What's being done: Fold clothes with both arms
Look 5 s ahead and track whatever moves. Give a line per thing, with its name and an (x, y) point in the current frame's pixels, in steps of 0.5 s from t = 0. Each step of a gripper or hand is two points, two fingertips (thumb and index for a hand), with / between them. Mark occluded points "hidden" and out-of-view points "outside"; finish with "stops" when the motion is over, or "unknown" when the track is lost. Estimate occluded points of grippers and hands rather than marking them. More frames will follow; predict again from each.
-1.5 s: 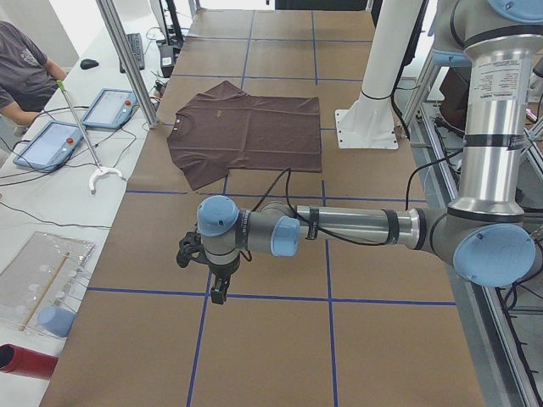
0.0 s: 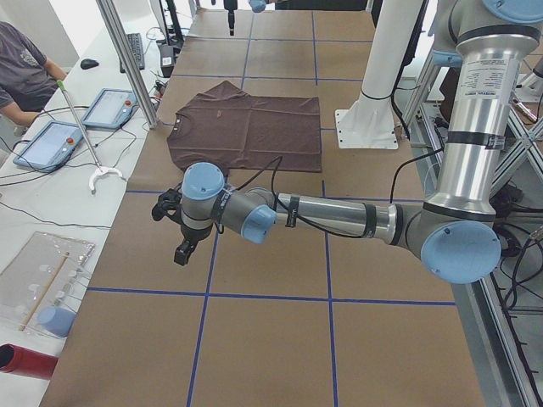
robot's left gripper: (185, 261)/(202, 236) (183, 254)/(200, 230) (183, 253)/(199, 229) (183, 253)/(199, 230) (179, 253)/(195, 230) stops
robot's right gripper: (234, 36)/(234, 30) (217, 66)/(219, 59) (222, 83)/(224, 74) (225, 86)/(226, 77) (226, 86)/(227, 78) (227, 86)/(227, 81) (226, 85)/(226, 84) (222, 83)/(222, 83) (216, 90)/(216, 90) (219, 102)/(219, 102) (220, 104)/(219, 102)

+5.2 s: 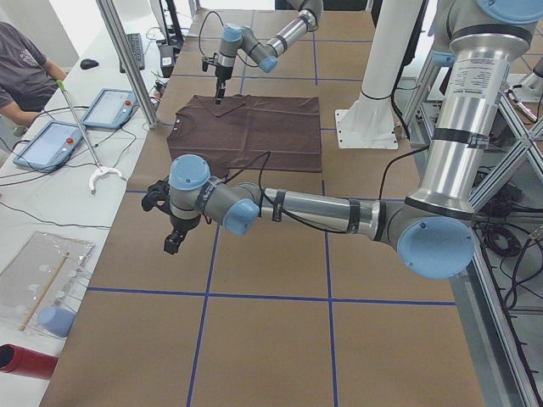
robot's left gripper: (175, 249)/(191, 226) (173, 224)/(186, 201) (193, 199)/(199, 178) (194, 184)/(198, 166) (191, 186)/(194, 169) (191, 190)/(195, 174) (192, 192)/(195, 177) (192, 192)/(195, 178) (192, 189)/(193, 181) (193, 181)/(193, 181) (193, 153)/(193, 152)
robot's right gripper: (218, 105)/(218, 99) (217, 91)/(219, 82) (236, 67)/(236, 57) (246, 57)/(246, 49) stops

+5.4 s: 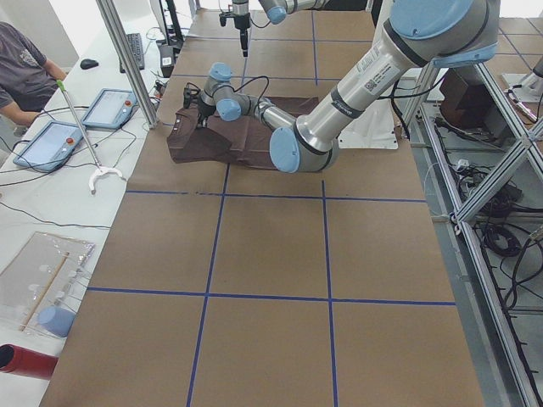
robot's left gripper: (198, 130)/(198, 129) (206, 136)/(206, 132) (214, 136)/(216, 120) (232, 138)/(235, 121) (241, 144)/(244, 127) stops
robot's right gripper: (247, 58)/(247, 50) (247, 59)/(247, 51) (249, 59)/(251, 52) (273, 73)/(275, 67) (301, 96)/(303, 88) (310, 103)/(313, 94) (312, 104)/(315, 95) (316, 104)/(318, 96) (318, 104)/(319, 98) stops

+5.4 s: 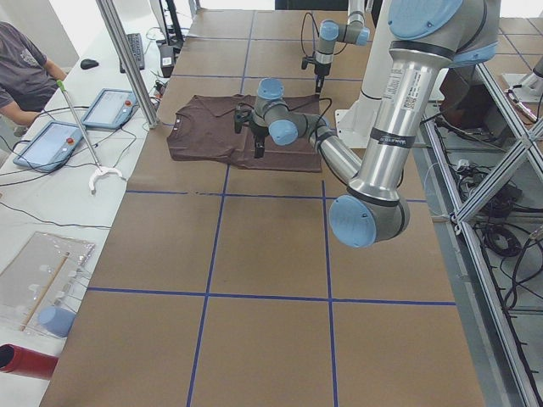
brown T-shirt: (246, 131) (246, 131) (246, 131) (246, 131) (246, 131) (246, 131) (247, 129) (260, 130) (278, 131) (266, 132) (254, 133)
human hand on the left: (39, 114)/(36, 122) (39, 114)/(36, 122) (39, 114)/(36, 122) (39, 114)/(36, 122) (39, 114)/(36, 122) (40, 114)/(37, 122) (41, 113)/(39, 120) (43, 99)/(43, 105) (45, 80)/(49, 84) (46, 84)/(50, 89) (48, 89)/(51, 94)
robot's left gripper: (256, 157)/(255, 139) (294, 172)/(287, 155) (315, 171)/(307, 156) (318, 176)/(310, 162) (318, 175)/(312, 165) (319, 170)/(316, 165) (319, 162)/(319, 162) (337, 144)/(337, 144) (355, 133)/(355, 133) (322, 131)/(322, 131) (272, 134)/(271, 134)
robot's right gripper: (317, 99)/(317, 99) (314, 98)/(314, 97) (313, 97)/(313, 97) (313, 97)/(313, 97) (313, 97)/(313, 97) (312, 97)/(312, 97) (312, 96)/(312, 96) (326, 87)/(326, 87) (337, 80)/(337, 80) (305, 79)/(305, 79) (261, 75)/(262, 75)

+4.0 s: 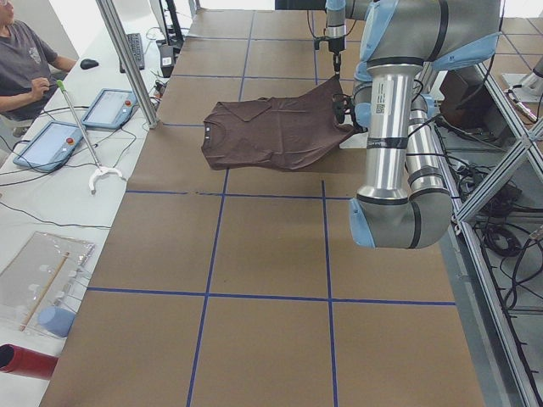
brown T-shirt: (278, 131) (266, 132) (254, 133) (247, 133) (244, 132) stops
human hand on the left: (45, 80)/(49, 84) (46, 84)/(50, 89) (48, 89)/(51, 94) (50, 91)/(53, 98) (52, 93)/(55, 102) (52, 93)/(57, 102) (51, 94)/(58, 101) (51, 95)/(58, 101) (49, 98)/(53, 104) (46, 102)/(44, 110) (43, 111)/(40, 117)
human hand on the right: (74, 67)/(77, 64) (74, 63)/(78, 61) (74, 59)/(78, 58) (75, 58)/(81, 56) (79, 58)/(87, 53) (80, 57)/(88, 53) (79, 57)/(88, 53) (79, 57)/(88, 53) (78, 57)/(86, 53) (77, 58)/(84, 53) (73, 66)/(77, 63)
robot's left gripper: (355, 133)/(355, 133) (323, 131)/(323, 131) (273, 134)/(273, 134) (238, 153)/(238, 153) (224, 153)/(224, 152) (213, 156)/(213, 155) (212, 155)/(212, 154) (213, 157)/(211, 144) (214, 156)/(212, 139) stops
robot's right gripper: (338, 80)/(338, 80) (306, 79)/(306, 78) (263, 75)/(263, 75) (232, 79)/(232, 79) (219, 86)/(219, 85) (215, 89)/(215, 89) (214, 88)/(214, 88) (217, 88)/(221, 85) (250, 90)/(254, 85) (267, 99)/(270, 93) (268, 99)/(268, 98)

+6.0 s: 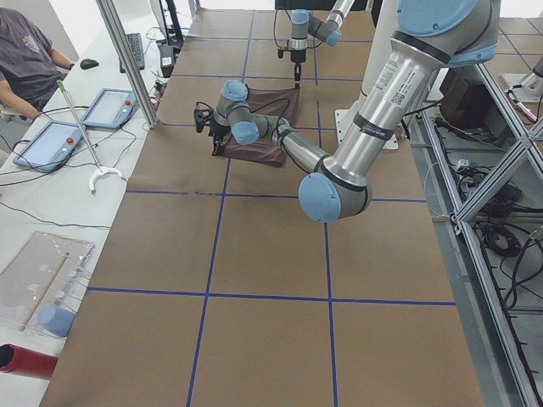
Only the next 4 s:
brown T-shirt: (258, 125) (274, 120) (290, 115) (293, 114) (293, 114) (293, 114) (293, 114) (292, 115) (286, 118)
robot's left gripper: (214, 155)/(211, 137) (213, 155)/(210, 137) (217, 154)/(214, 136) (268, 149)/(259, 133) (303, 152)/(291, 140) (305, 157)/(293, 146) (302, 155)/(295, 149) (297, 151)/(296, 151) (277, 155)/(276, 154)
robot's right gripper: (297, 89)/(297, 89) (329, 88)/(329, 88) (335, 84)/(334, 82) (311, 75)/(310, 71) (303, 71)/(303, 69) stops

